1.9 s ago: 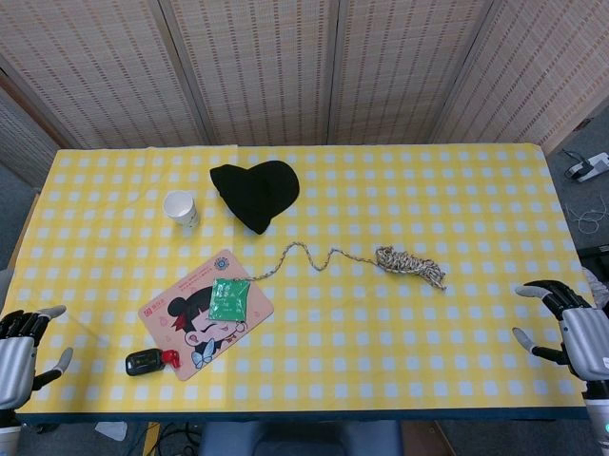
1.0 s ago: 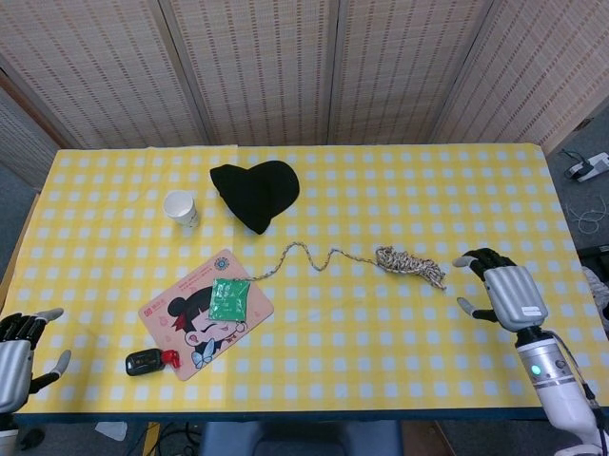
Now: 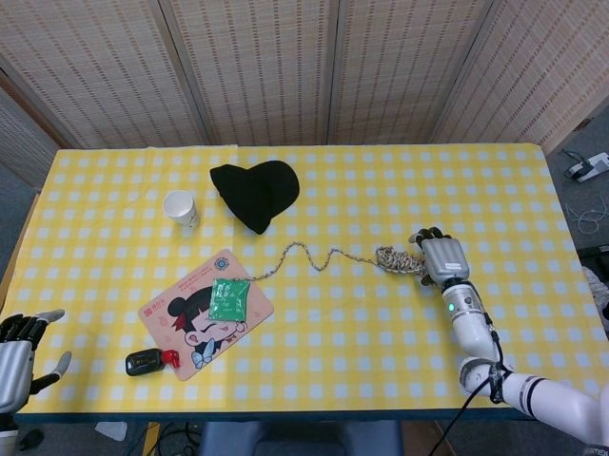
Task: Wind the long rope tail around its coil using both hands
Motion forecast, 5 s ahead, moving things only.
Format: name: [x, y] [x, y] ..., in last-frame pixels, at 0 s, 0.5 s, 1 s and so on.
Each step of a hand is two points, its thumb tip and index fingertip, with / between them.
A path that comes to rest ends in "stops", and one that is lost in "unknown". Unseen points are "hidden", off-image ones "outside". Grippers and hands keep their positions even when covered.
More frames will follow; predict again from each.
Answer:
coiled speckled rope: [383, 260] [383, 260] [377, 262] [369, 260] [364, 256] [364, 253] [361, 254] stops
left hand: [69, 353]/[63, 312] [70, 353]/[64, 312] [69, 353]/[63, 312] [80, 323]/[78, 286] [128, 288]/[132, 259] [192, 274]/[198, 251] [230, 279]/[236, 260] [249, 279]/[253, 265] [248, 280]/[251, 271] stops
right hand: [416, 276]/[410, 240] [407, 275]/[402, 245] [398, 277]/[393, 251] [391, 275]/[385, 250] [387, 271]/[381, 245] [388, 268]/[383, 242] [384, 269]/[379, 244] stops

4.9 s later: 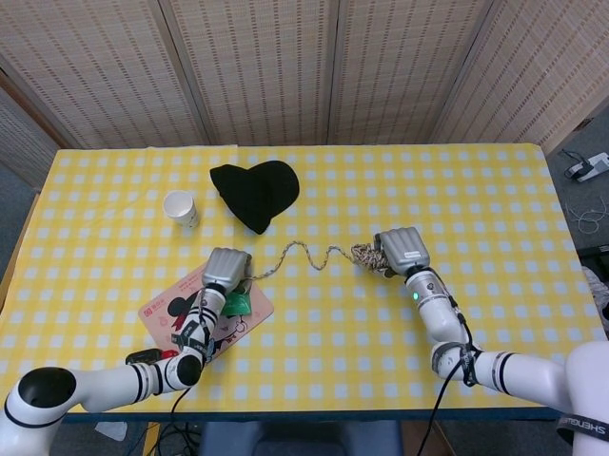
coiled speckled rope: [360, 256] [363, 256] [363, 256] [364, 254] [370, 249] [368, 240] [335, 234] [295, 233] [270, 244] [254, 250] [246, 255]
left hand: [247, 280]/[249, 275] [253, 279]/[254, 274] [251, 277]/[252, 273] [248, 274]/[249, 268] [230, 260]/[230, 255] [178, 231]/[176, 227] [139, 213]/[138, 208] [155, 212]/[154, 207] [207, 213]/[207, 207] [237, 195]/[236, 189] [260, 180]/[258, 175]
right hand: [382, 272]/[376, 246] [384, 271]/[380, 245] [384, 271]/[380, 245] [386, 269]/[381, 243] [390, 263]/[386, 236] [385, 252]/[382, 225] [355, 247]/[350, 220] [316, 246]/[309, 219] [289, 255]/[279, 229] [270, 264]/[259, 236] [256, 271]/[246, 240]

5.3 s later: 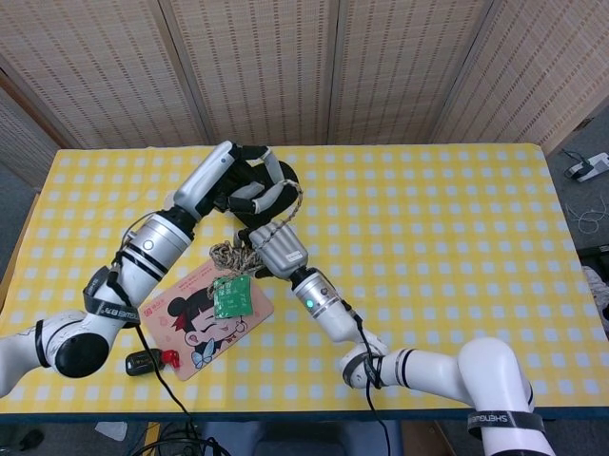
coiled speckled rope: [239, 256] [234, 268] [249, 277] [262, 277] [270, 272] [287, 256] [303, 234] [312, 214] [303, 209] [288, 208] [266, 217]
left hand: [283, 185]/[281, 180] [301, 185]/[300, 180] [264, 162]/[261, 158] [224, 146]/[221, 142] [199, 156]/[196, 152] [167, 168]/[164, 165] [136, 181]/[134, 178] [118, 192]/[115, 189] [127, 196]/[124, 193] [156, 202]/[154, 198] [193, 207]/[191, 202]
right hand: [247, 272]/[237, 240] [235, 282]/[222, 251] [254, 292]/[240, 261] [270, 296]/[257, 263] [280, 292]/[266, 255] [299, 279]/[288, 240] [312, 256]/[308, 219] [317, 236]/[320, 198] [307, 227]/[311, 193] [290, 224]/[292, 191] [267, 232]/[264, 198]

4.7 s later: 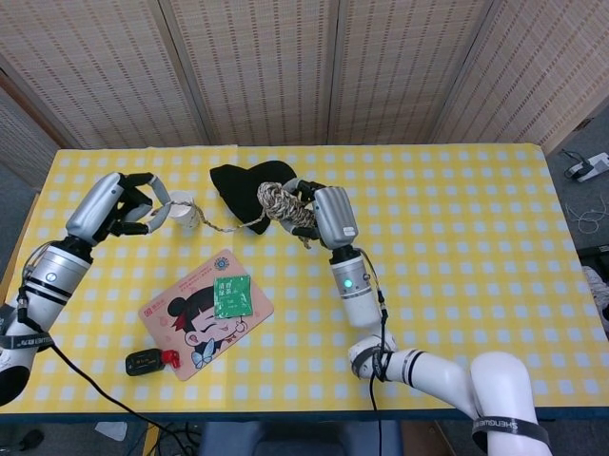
coiled speckled rope: [282, 207] [255, 223] [233, 239] [230, 256] [242, 259] [267, 242] [288, 218] [281, 211] [268, 210] [259, 209] [243, 228]
left hand: [169, 206]/[168, 201] [208, 207]/[207, 202] [236, 202]/[233, 197] [212, 178]/[209, 175] [179, 179]/[176, 176] [152, 197]/[149, 193] [138, 214]/[136, 209] [148, 217]/[145, 212] [172, 222]/[170, 217] [201, 240]/[199, 236] [228, 235]/[226, 229]
right hand: [284, 222]/[284, 189] [256, 238]/[251, 204] [233, 255]/[224, 221] [234, 275]/[222, 240] [250, 279]/[237, 242] [275, 262]/[267, 223] [290, 237]/[292, 200] [282, 227]/[285, 193] [267, 223]/[270, 191] [255, 221]/[259, 191] [240, 241]/[237, 210]

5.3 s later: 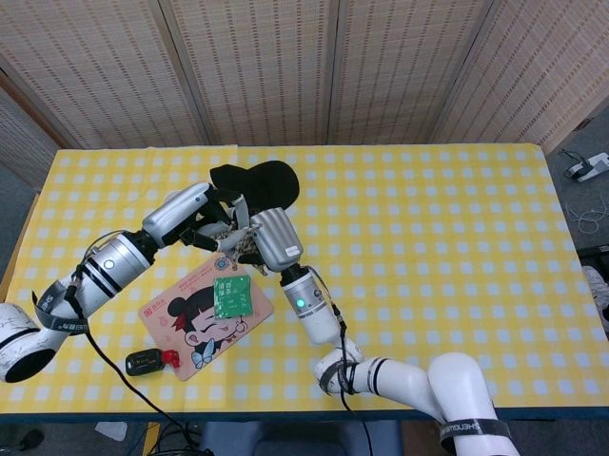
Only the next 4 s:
coiled speckled rope: [232, 241] [222, 252] [221, 259] [236, 252] [251, 239] [261, 230] [287, 227] [329, 233] [348, 237]
left hand: [246, 231]/[245, 225] [233, 204]/[230, 199] [211, 186]/[208, 182] [183, 189]/[180, 185] [169, 205]/[168, 201] [164, 227]/[168, 215] [144, 230]/[150, 196] [106, 238]/[106, 201] [85, 256]/[83, 220]
right hand: [229, 254]/[223, 222] [226, 269]/[215, 235] [228, 278]/[215, 241] [240, 271]/[231, 234] [251, 254]/[247, 220] [260, 245]/[257, 211] [287, 242]/[282, 208] [329, 247]/[325, 212] [347, 251]/[344, 215]

